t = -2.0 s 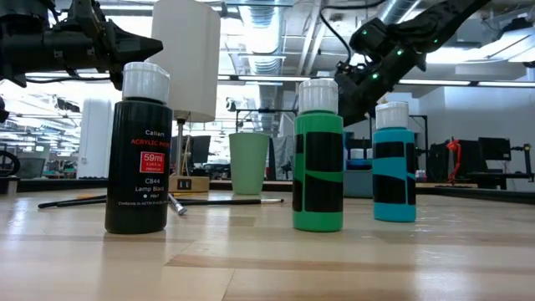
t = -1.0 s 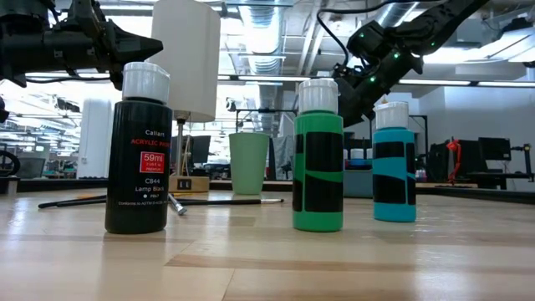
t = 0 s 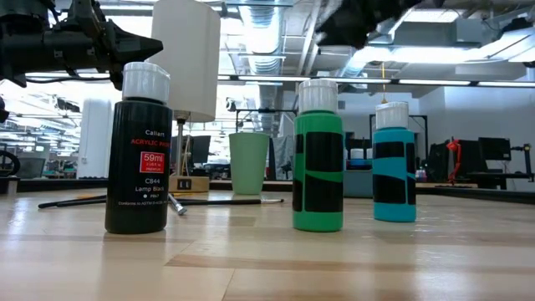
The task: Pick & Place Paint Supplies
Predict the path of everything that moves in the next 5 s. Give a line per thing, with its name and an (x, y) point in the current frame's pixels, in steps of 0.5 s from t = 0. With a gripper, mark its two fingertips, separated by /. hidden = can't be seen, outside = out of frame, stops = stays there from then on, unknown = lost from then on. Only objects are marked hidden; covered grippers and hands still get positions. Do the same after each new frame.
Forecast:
black paint bottle: (140, 148) (140, 148) (140, 148) (140, 148) (140, 148) (142, 148) (160, 102) (289, 26) (351, 61) (360, 131) (358, 160)
robot's right gripper: (314, 33)/(316, 44) outside outside/(141, 10) outside/(116, 36) (115, 67)/(117, 98) (119, 84)/(121, 108) (137, 54)/(135, 69) outside (349, 67)/(350, 70) (350, 117)/(354, 119) (345, 147)/(349, 147)

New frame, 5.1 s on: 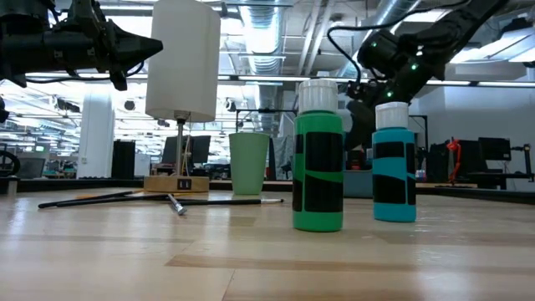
teal paint bottle with black tape: (394, 162) (394, 162) (394, 162) (394, 162) (394, 162) (394, 162) (394, 162) (391, 159) (379, 141) (375, 112) (384, 93)
robot's right gripper: (343, 150)/(348, 150) (341, 157)/(347, 157) (342, 153)/(348, 153) (349, 98)/(356, 102) (358, 67)/(350, 83) (361, 81)/(345, 99) (383, 106)/(363, 126) (387, 117)/(368, 133) (382, 126)/(373, 133) (371, 75)/(367, 79) (383, 73)/(388, 74)

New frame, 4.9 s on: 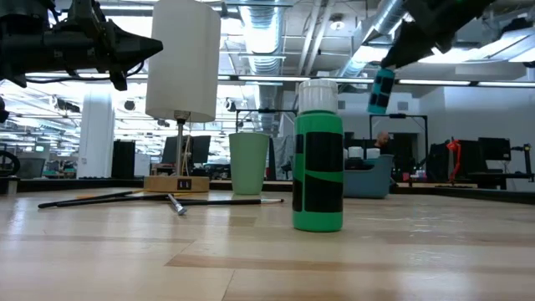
teal paint bottle with black tape: (383, 86) (387, 122) (378, 144) (375, 161) (373, 169) stops
robot's right gripper: (381, 66)/(386, 68) (382, 104)/(388, 104) (374, 127)/(379, 128) (369, 149)/(374, 149) (364, 157)/(371, 157) (363, 144)/(371, 145) (342, 61)/(342, 74) (325, 23)/(311, 49) (299, 2)/(272, 43) (312, 34)/(284, 71) (316, 57)/(290, 88)

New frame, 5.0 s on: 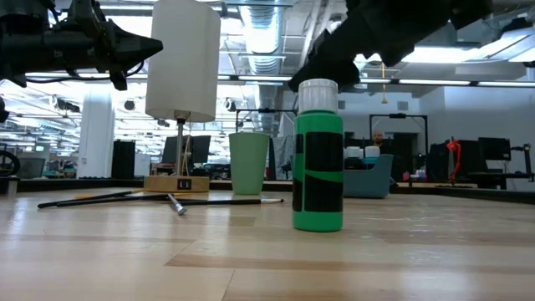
green paint bottle with black tape: (318, 156) (318, 156) (318, 156) (321, 155) (346, 80) (371, 130) (370, 141) (370, 152) (367, 162) (365, 169) (367, 168)
robot's right gripper: (316, 57)/(290, 88) (305, 102)/(280, 126) (302, 95)/(282, 116) (299, 108)/(289, 118) (335, 59)/(339, 61) (361, 109)/(368, 110) (361, 117)/(369, 117) (358, 136)/(366, 135) (352, 156)/(361, 155) (351, 157)/(361, 156) (350, 133)/(363, 133)

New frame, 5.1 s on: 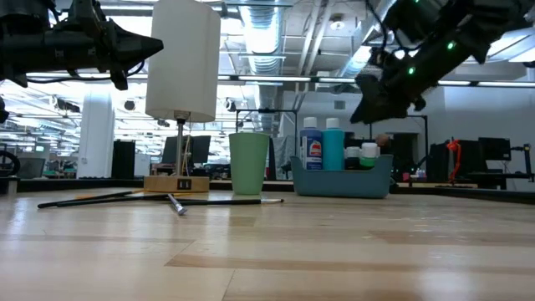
robot's right gripper: (351, 122)/(363, 123) (348, 104)/(351, 107) (357, 137)/(357, 137) (364, 146)/(364, 146) (365, 147)/(365, 147) (334, 90)/(334, 90) (292, 95)/(291, 101) (266, 166)/(264, 164) (281, 197)/(278, 192) (278, 208)/(274, 203) (285, 210)/(285, 210)

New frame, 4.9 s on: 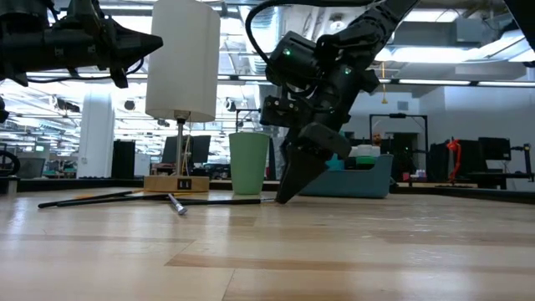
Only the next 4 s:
black round-tipped paintbrush: (226, 201) (259, 164) (293, 127) (293, 109) (283, 110) (271, 107) (273, 108) (272, 110) (271, 113)
robot's right gripper: (283, 209)/(282, 208) (306, 203)/(306, 203) (312, 120)/(312, 120) (312, 82)/(312, 82) (309, 93)/(309, 93) (291, 83)/(291, 83) (291, 85)/(291, 85) (288, 88)/(288, 88) (286, 92)/(286, 92)

